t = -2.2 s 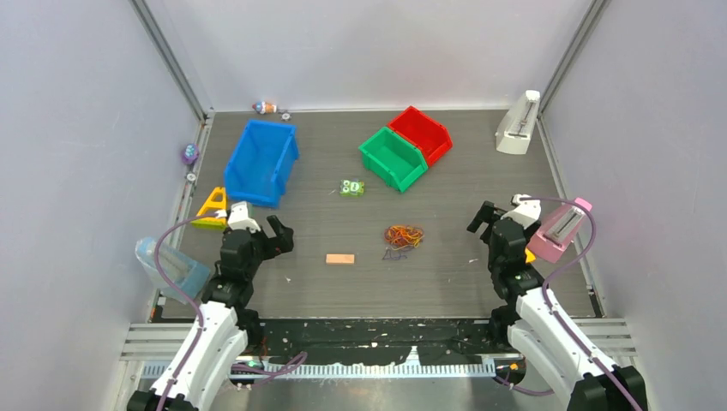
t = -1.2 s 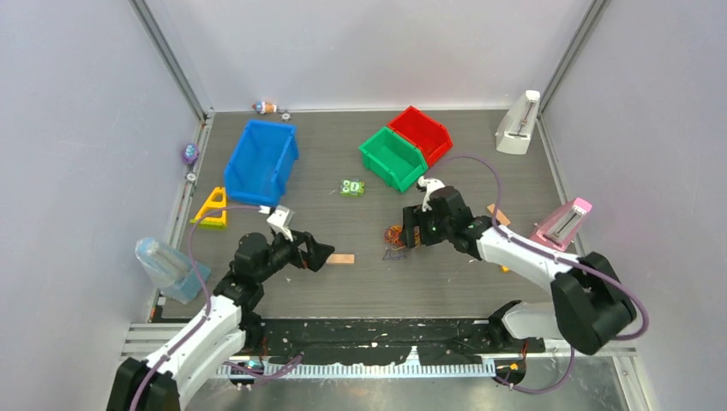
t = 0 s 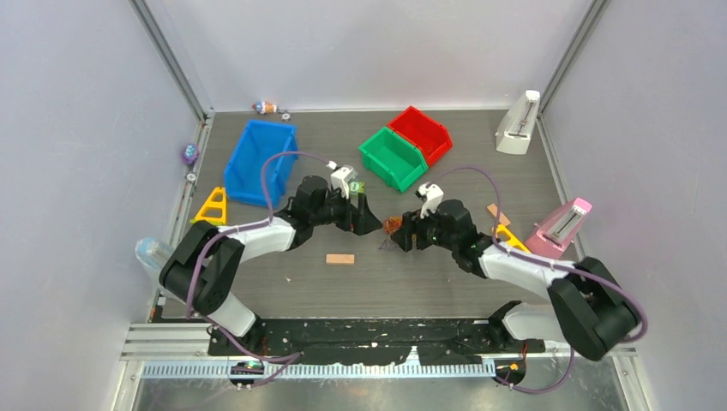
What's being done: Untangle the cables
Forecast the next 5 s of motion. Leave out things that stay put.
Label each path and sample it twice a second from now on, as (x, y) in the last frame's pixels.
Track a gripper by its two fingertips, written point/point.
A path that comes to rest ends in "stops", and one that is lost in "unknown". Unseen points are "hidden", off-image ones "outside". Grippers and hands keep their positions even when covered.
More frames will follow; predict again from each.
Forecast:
orange cable: (396, 229) (396, 229) (390, 229) (385, 229) (380, 229) (381, 225) (386, 223) (390, 221) (390, 220) (387, 217) (379, 217)
yellow cable: (399, 229) (398, 230) (392, 230) (387, 230) (383, 230) (383, 226) (388, 224) (391, 222) (391, 221) (402, 220) (404, 221)
dark purple cable: (394, 237) (392, 238) (383, 238) (376, 236) (370, 232) (370, 230) (378, 226) (383, 224) (383, 225) (378, 220) (376, 218)
dark purple cable: (396, 235) (395, 235) (388, 234) (384, 233) (379, 231) (379, 228) (385, 225) (389, 223) (390, 223) (405, 219) (413, 221)
robot's left gripper: (364, 216)/(382, 224) (365, 220)/(384, 228) (364, 222)/(383, 228) (366, 223)/(381, 228) (373, 224)/(374, 224) (361, 218)/(362, 218) (350, 217)/(353, 217) (361, 215)/(382, 224) (373, 228)/(373, 228) (333, 216)/(334, 216) (310, 209)/(311, 209)
robot's right gripper: (392, 236)/(409, 228) (409, 225)/(427, 223) (397, 233)/(406, 231) (394, 235)/(405, 232) (388, 241)/(389, 241) (415, 220)/(415, 220) (429, 222)/(431, 222) (398, 228)/(423, 222) (398, 226)/(399, 226) (443, 213)/(444, 213) (463, 214)/(464, 214)

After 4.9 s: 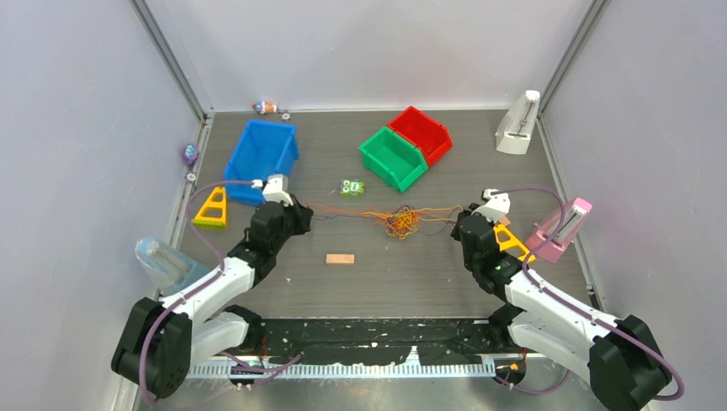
orange cable: (381, 217) (374, 218) (373, 218) (371, 219) (378, 213) (383, 228) (376, 240) (376, 240) (372, 236) (370, 234) (365, 234)
yellow cable: (406, 221) (394, 220) (392, 221) (391, 222) (430, 214) (409, 222) (387, 229) (387, 227) (388, 221) (383, 222) (379, 223)
dark purple cable: (377, 217) (369, 222) (369, 223) (368, 224) (417, 212) (393, 215) (378, 226) (378, 227) (374, 224) stops
dark purple cable: (416, 220) (399, 222) (395, 223) (393, 223) (428, 212) (405, 218) (384, 227) (386, 228) (392, 226) (385, 225) (381, 225)
robot's left gripper: (309, 209)/(310, 209) (323, 212)/(324, 212) (327, 212)/(328, 212) (328, 212)/(329, 212) (300, 209)/(301, 209) (309, 209)/(325, 210) (355, 212)/(373, 225) (378, 225)/(378, 226) (360, 211)/(361, 212) (352, 213)/(363, 216) (361, 219)/(378, 224)
robot's right gripper: (463, 214)/(464, 214) (423, 217)/(452, 216) (392, 215)/(418, 208) (382, 219)/(398, 214) (437, 204)/(439, 204) (414, 216)/(415, 216) (387, 224)/(388, 223) (385, 225)/(386, 225) (417, 200)/(442, 200) (394, 215)/(415, 213) (381, 222)/(384, 222)

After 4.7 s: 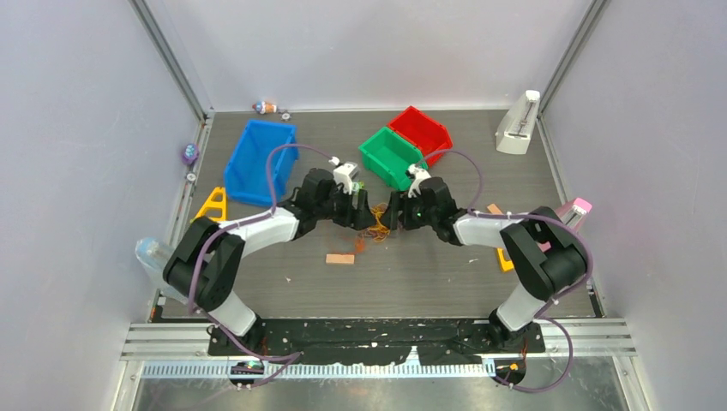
orange cable: (367, 234) (364, 234) (350, 235) (336, 226) (321, 217) (319, 219) (321, 223) (323, 226) (339, 203) (360, 180) (366, 205)
yellow cable: (379, 223) (379, 224) (393, 213) (418, 209) (450, 209) (452, 210) (441, 211) stops
dark purple cable: (370, 225) (368, 224) (358, 214) (331, 213) (302, 216) (298, 228) (301, 235) (302, 235) (334, 221) (371, 210) (359, 230)
dark purple cable: (382, 225) (381, 225) (394, 213) (423, 210) (456, 211) (457, 218) (446, 222) stops
robot's left gripper: (358, 214)/(375, 220) (363, 222)/(377, 226) (365, 223)/(366, 223) (326, 217)/(327, 217) (290, 208)/(291, 208) (288, 209)/(315, 207) (302, 203)/(332, 207) (330, 217)/(347, 224) (342, 222)/(342, 223) (343, 148)/(344, 149) (367, 196)/(367, 196)
robot's right gripper: (380, 220)/(398, 218) (382, 224)/(383, 223) (401, 216)/(403, 216) (459, 211)/(460, 212) (479, 214)/(480, 215) (483, 213)/(485, 214) (435, 208)/(461, 213) (434, 207)/(460, 211) (435, 206)/(460, 210) (419, 206)/(443, 204) (394, 228)/(408, 211)

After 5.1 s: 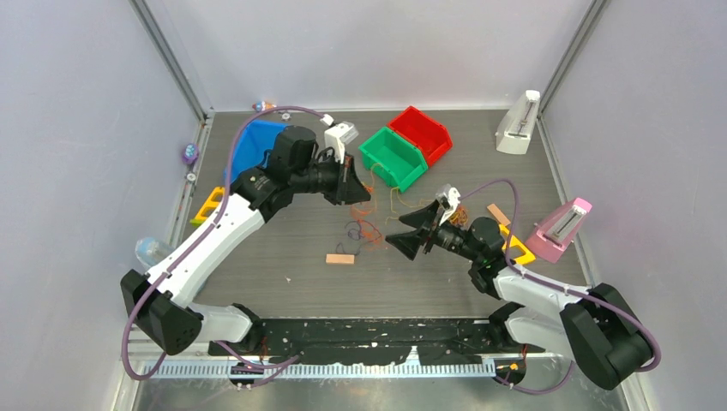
orange cable: (368, 212) (384, 220) (401, 200) (341, 129) (293, 149) (284, 155) (242, 165) (243, 166) (211, 119) (219, 90) (238, 113)
dark purple cable: (356, 236) (362, 240) (392, 245) (373, 192) (392, 198) (410, 199) (437, 212) (440, 220) stops
robot's left gripper: (370, 196)/(371, 196) (391, 207)/(391, 208) (409, 192)/(410, 193) (329, 107)/(330, 108) (243, 124)/(244, 124) (235, 139)/(236, 138) (214, 145)/(214, 144) (221, 139)/(222, 139) (192, 70)/(193, 69) (197, 39)/(198, 38) (225, 80)/(226, 79)
robot's right gripper: (387, 236)/(399, 217) (382, 241)/(394, 219) (375, 239)/(387, 220) (383, 225)/(385, 223) (413, 206)/(415, 205) (439, 205)/(441, 205) (469, 206)/(472, 208) (448, 204)/(450, 204) (436, 201)/(439, 201) stops

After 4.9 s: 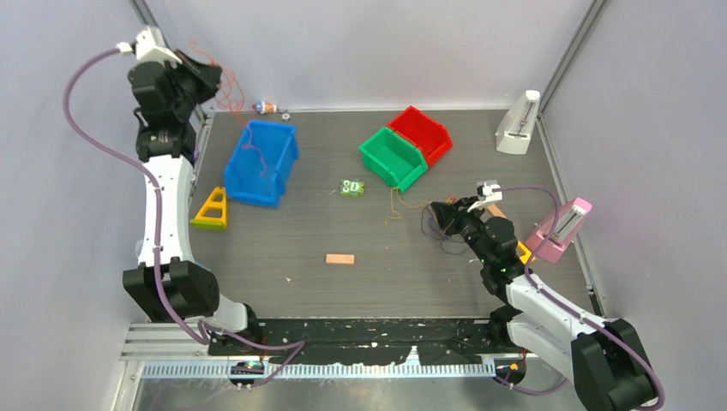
orange cable: (235, 108) (260, 158) (260, 168) (259, 178) stops
robot's left gripper: (219, 67)/(220, 67) (253, 129)/(254, 129) (241, 146)/(256, 136) (230, 154)/(257, 138) (247, 182)/(276, 169) (234, 196)/(250, 182) (240, 198)/(242, 196) (247, 171)/(247, 171) (250, 159)/(261, 148) (295, 181)/(327, 178) (311, 204)/(341, 210)
robot's right gripper: (433, 203)/(436, 202) (433, 203)/(436, 203) (432, 204)/(434, 204) (435, 161)/(435, 161) (411, 163)/(430, 162) (411, 203)/(431, 201) (413, 202)/(433, 200) (415, 201)/(434, 199) (418, 207)/(445, 205) (444, 225)/(475, 229) (442, 247)/(473, 253)

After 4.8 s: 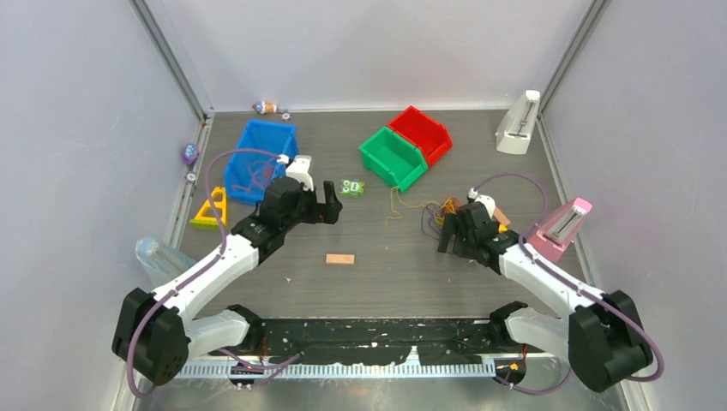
dark purple cable: (438, 221) (438, 221) (440, 207) (441, 189) (435, 157) (419, 123) (406, 127) (398, 143) (391, 157) stops
robot's left gripper: (310, 200)/(341, 204) (309, 202)/(340, 209) (309, 197)/(340, 204) (311, 197)/(342, 205) (323, 200)/(351, 212) (323, 200)/(351, 211) (323, 201)/(351, 212) (323, 202)/(351, 213) (322, 203)/(350, 213) (316, 200)/(345, 208) (334, 206)/(360, 217)
robot's right gripper: (443, 245)/(474, 250) (439, 241)/(469, 248) (444, 240)/(445, 240) (444, 188)/(445, 188) (444, 114)/(445, 114) (415, 96)/(416, 96) (408, 87)/(409, 87) (393, 104)/(394, 104) (386, 163)/(388, 163) (383, 148)/(408, 147) (431, 215)/(460, 215)

